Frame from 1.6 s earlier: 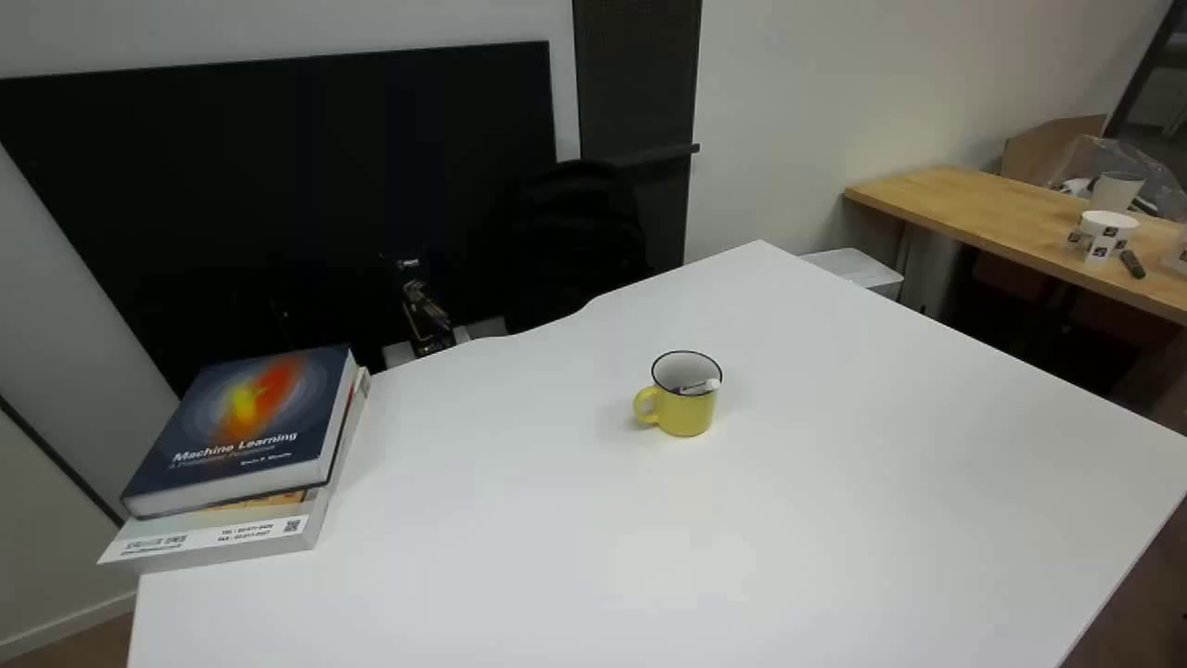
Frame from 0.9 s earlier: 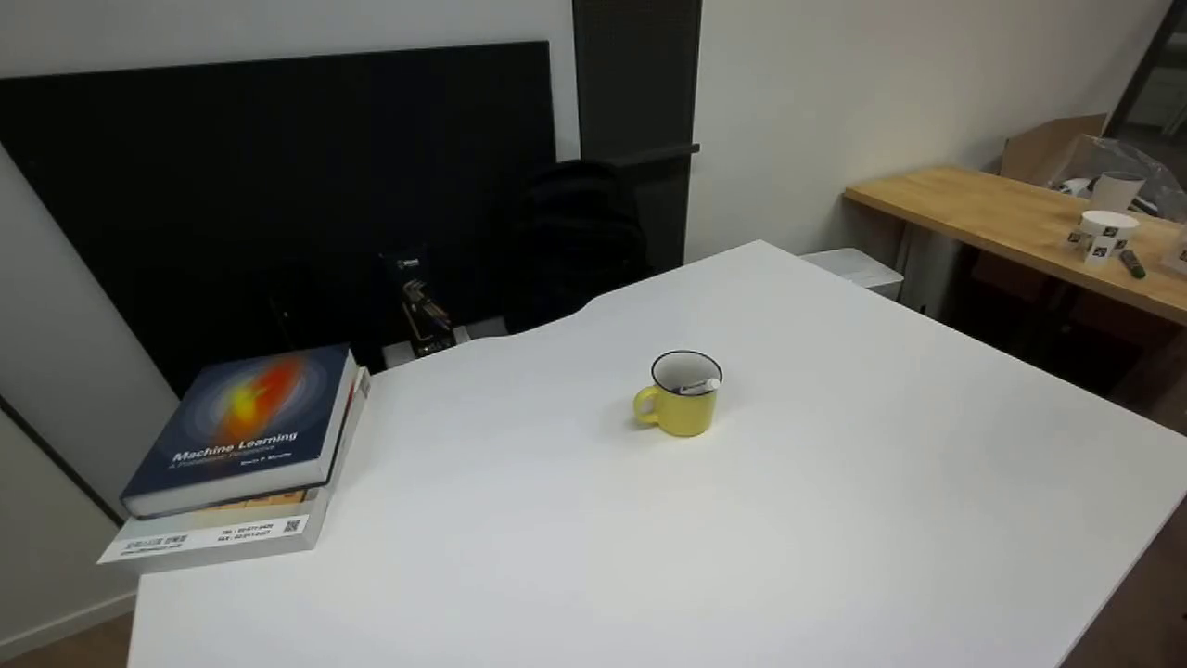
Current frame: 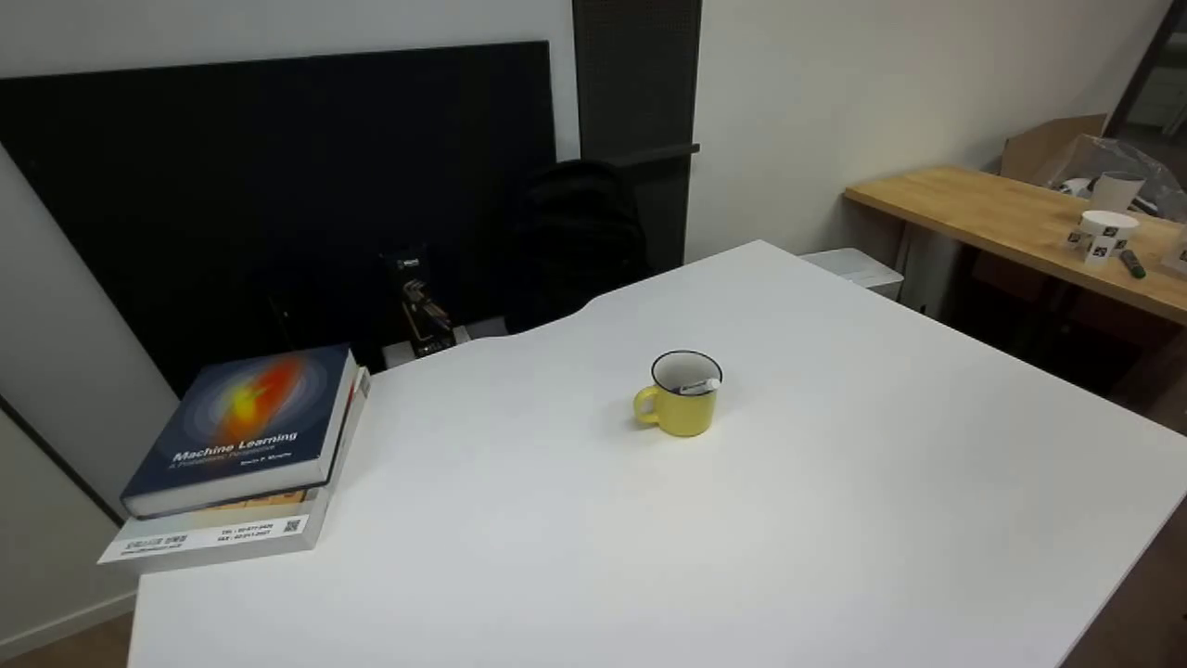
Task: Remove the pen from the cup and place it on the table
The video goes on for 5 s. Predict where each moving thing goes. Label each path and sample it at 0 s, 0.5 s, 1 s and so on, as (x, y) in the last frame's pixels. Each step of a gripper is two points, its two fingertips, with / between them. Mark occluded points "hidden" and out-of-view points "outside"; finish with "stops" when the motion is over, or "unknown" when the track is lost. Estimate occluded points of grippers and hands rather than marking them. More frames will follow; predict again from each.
gripper: outside (1133, 210)/(1074, 238) (995, 249)/(938, 275) (913, 262)/(861, 286) (868, 269)/(819, 295) (848, 274)/(800, 299) (848, 274)/(800, 300) (849, 277)/(801, 303) (841, 306)/(795, 334) (804, 313)/(758, 340) (769, 323)/(726, 354)

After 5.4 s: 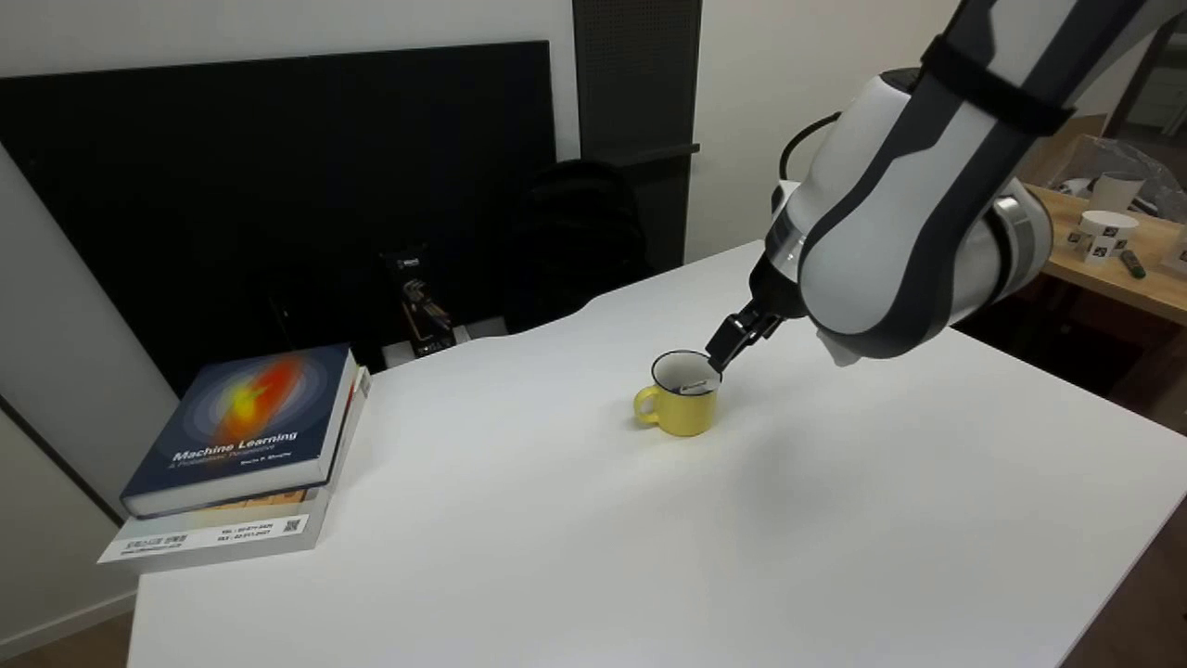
white marker with blue cap: (688, 390) (688, 390) (688, 390) (688, 390) (692, 390) (698, 372) (700, 339) (692, 349) (685, 359) (689, 374) (738, 405)
yellow mug: (683, 393) (683, 393) (683, 393) (683, 393) (683, 393) (687, 381) (690, 367) stops
gripper: (760, 333)/(717, 365) (756, 343)/(714, 375) (748, 343)/(706, 376) (743, 349)/(702, 382) (732, 363)/(713, 379) (730, 366)/(721, 372) (727, 319)/(718, 324) (727, 278)/(717, 280) (709, 294)/(700, 295) (726, 346)/(717, 345) (810, 385)/(801, 380)

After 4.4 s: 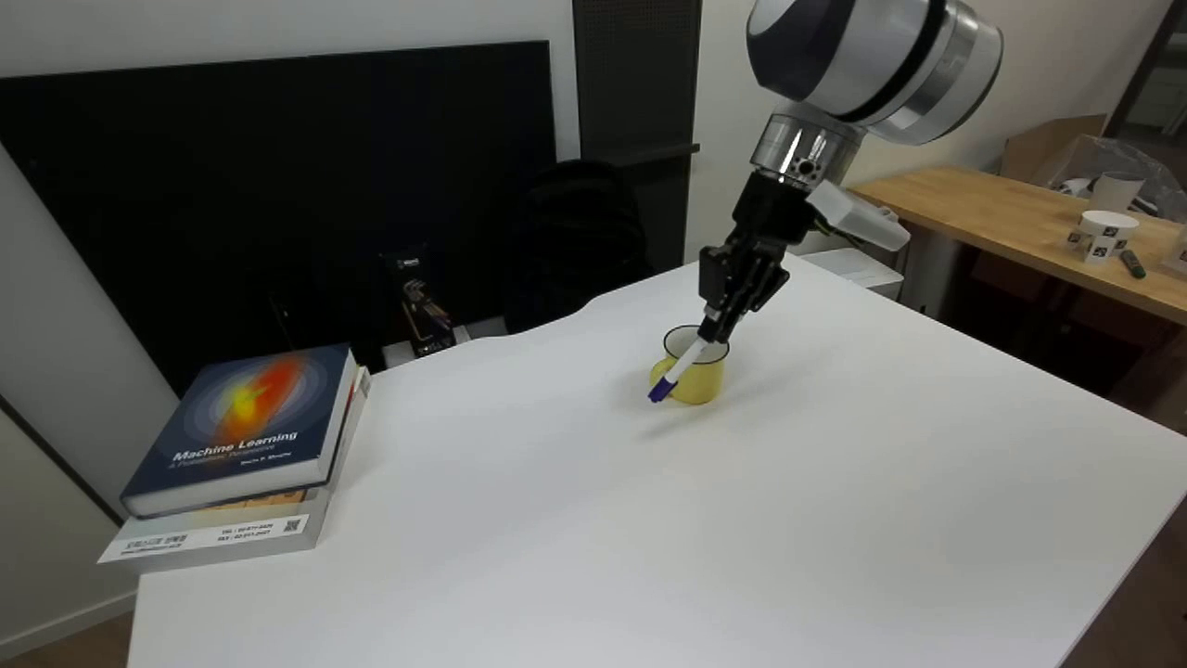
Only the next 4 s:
white marker with blue cap: (679, 367) (728, 399) (777, 430) (815, 456) (809, 461) (802, 467) stops
gripper: (716, 338)/(707, 338) (792, 379)/(783, 375) (856, 411)/(848, 404) (863, 444)/(855, 436) (863, 463)/(855, 454) (868, 467)/(842, 438) (846, 424)/(809, 396) (803, 346)/(771, 344) (786, 278)/(747, 300)

